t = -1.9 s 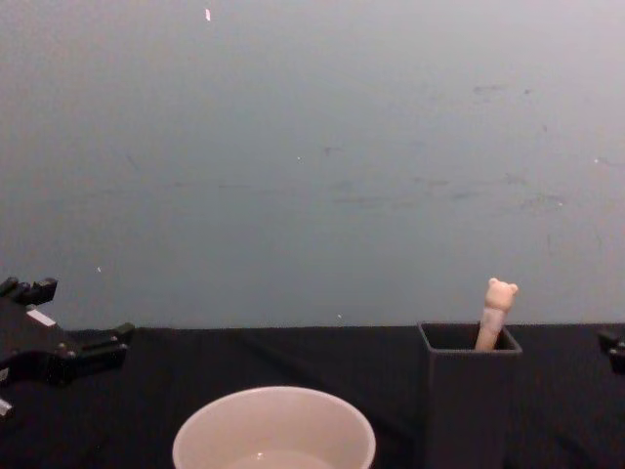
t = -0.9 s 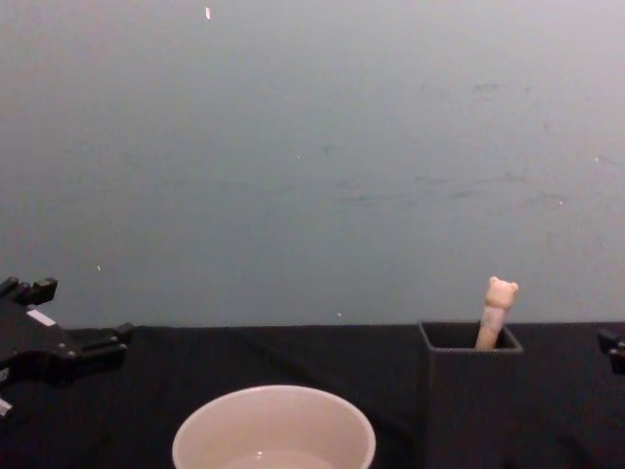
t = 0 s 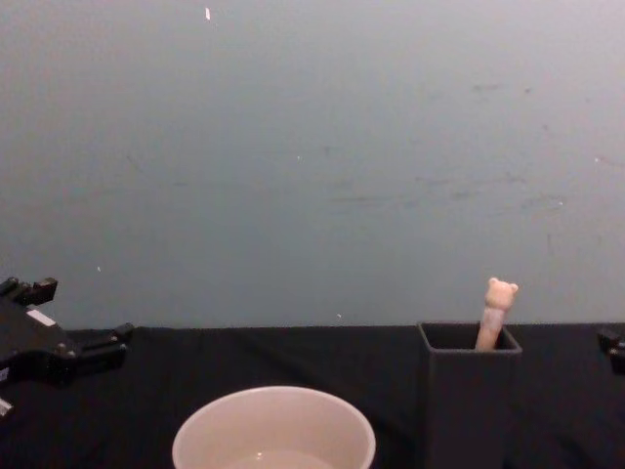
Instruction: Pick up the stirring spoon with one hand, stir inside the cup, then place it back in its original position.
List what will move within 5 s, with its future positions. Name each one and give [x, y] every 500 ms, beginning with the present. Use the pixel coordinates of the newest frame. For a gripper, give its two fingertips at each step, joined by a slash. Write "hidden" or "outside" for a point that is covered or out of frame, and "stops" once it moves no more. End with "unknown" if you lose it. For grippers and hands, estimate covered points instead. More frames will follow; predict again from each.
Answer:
metal spoon with pink bear handle: [478, 377] [478, 377] [478, 377] [478, 377] [478, 377] [478, 377] [478, 377] [478, 371] [477, 361] [477, 351] [446, 322]
robot's right gripper: [611, 340]/outside [604, 331]/outside [576, 294]/outside [490, 302]/[541, 294] [461, 302]/[512, 291] [451, 315]/[501, 302] [452, 315]/[500, 302] [462, 311]/[490, 304] [475, 310]/[485, 307] [476, 293]/[486, 290] [474, 218]/[484, 214]

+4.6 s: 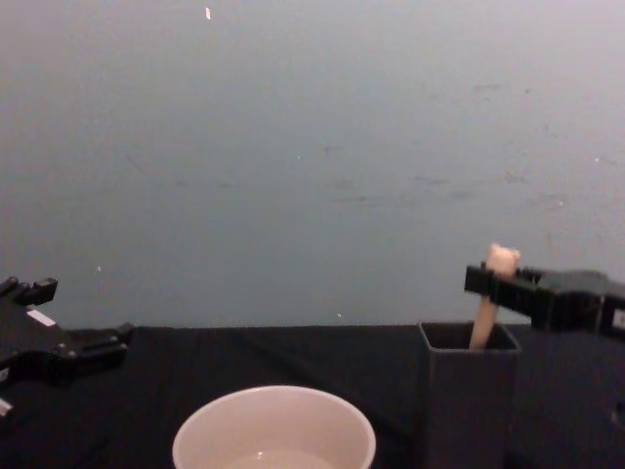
metal spoon with pink bear handle: [477, 349] [438, 316] [400, 282] [362, 249] [303, 326] [270, 371] [279, 380] [297, 383] [287, 387] [259, 392] [277, 376]
robot's right gripper: [476, 278]/[486, 275] [477, 199]/[487, 195] [479, 100]/[490, 97] [358, 175]/[369, 170] [289, 260]/[300, 251] [251, 305]/[262, 294] [249, 327]/[260, 315] [279, 320]/[290, 308] [279, 344]/[289, 331] [239, 333]/[250, 320] [261, 310]/[272, 299]

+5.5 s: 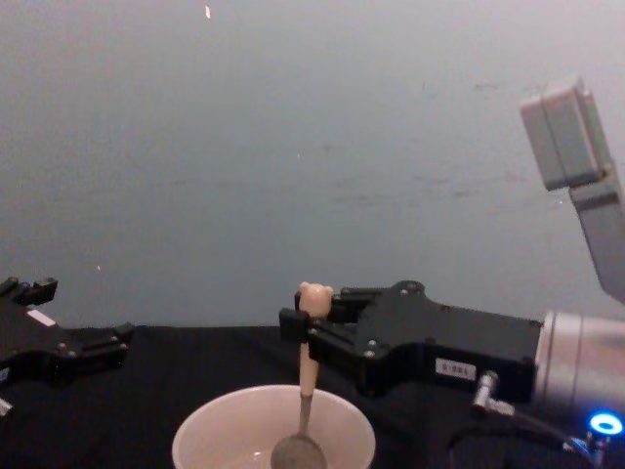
metal spoon with pink bear handle: [307, 386] [266, 405] [266, 376] [305, 374] [284, 403] [262, 389] [297, 375] [318, 387] [293, 416] [250, 410] [265, 395]
robot's right gripper: [290, 320]/[301, 308] [248, 340]/[259, 327] [249, 311]/[261, 300] [287, 308]/[298, 297] [268, 337]/[278, 324] [243, 326]/[255, 314] [279, 310]/[290, 299] [302, 321]/[312, 310] [276, 350]/[286, 337] [230, 347]/[242, 334] [239, 316]/[251, 305]

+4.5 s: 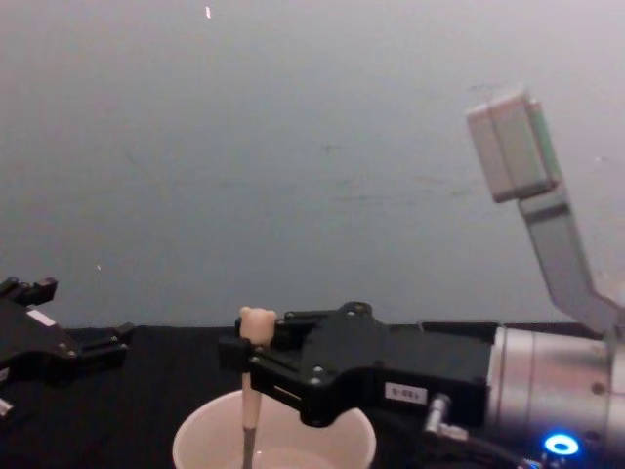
metal spoon with pink bear handle: [250, 410] [265, 395] [281, 380] [300, 351] [342, 266] [408, 198] [473, 203] [478, 258] [470, 311] [460, 353] [459, 368]
robot's right gripper: [230, 347]/[242, 334] [239, 316]/[251, 305] [272, 305]/[284, 295] [282, 293]/[293, 283] [332, 187]/[344, 180] [406, 115]/[416, 109] [477, 126]/[487, 120] [479, 181]/[488, 175] [461, 244]/[470, 238] [446, 286]/[454, 280] [445, 302]/[453, 296]

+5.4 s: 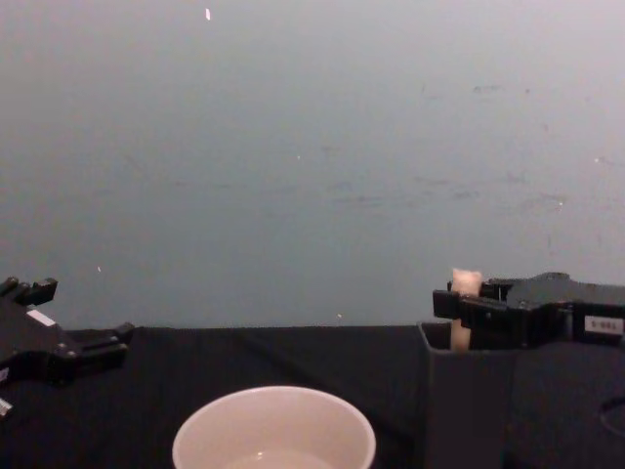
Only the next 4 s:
robot's right gripper: [443, 302]/[454, 295] [430, 308]/[460, 287] [425, 312]/[468, 282] [476, 203]/[530, 184] [523, 282]/[588, 268] [519, 322]/[584, 308] [520, 319]/[585, 305] stops

